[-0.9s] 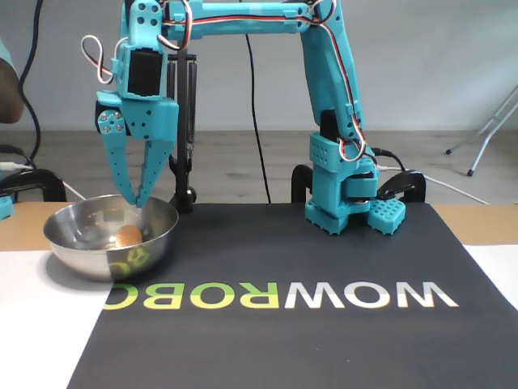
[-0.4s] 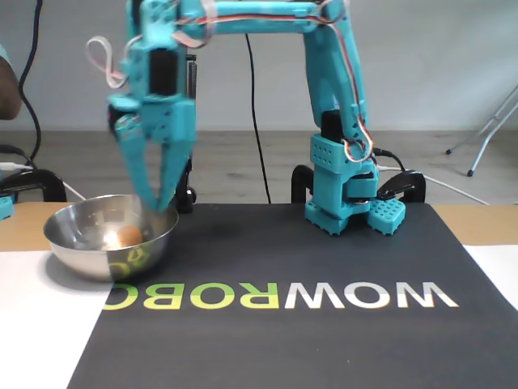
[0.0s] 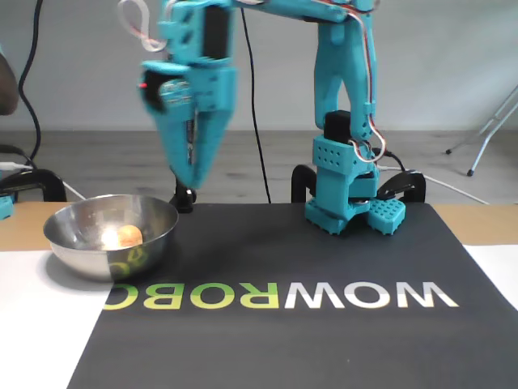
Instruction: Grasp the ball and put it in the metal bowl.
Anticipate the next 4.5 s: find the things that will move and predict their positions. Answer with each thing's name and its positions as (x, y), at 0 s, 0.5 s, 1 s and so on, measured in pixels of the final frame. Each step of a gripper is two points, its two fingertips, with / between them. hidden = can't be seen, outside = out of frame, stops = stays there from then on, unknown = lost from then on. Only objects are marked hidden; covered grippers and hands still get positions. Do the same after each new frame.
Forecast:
turquoise robot gripper: (189, 186)/(196, 188) (278, 192)/(283, 191) (350, 208)/(352, 206) (386, 227)/(386, 224) (404, 234)/(403, 235) (412, 235)/(412, 238) (413, 236)/(413, 241) (407, 244)/(407, 250) (402, 251)/(402, 257) (401, 252)/(401, 259)

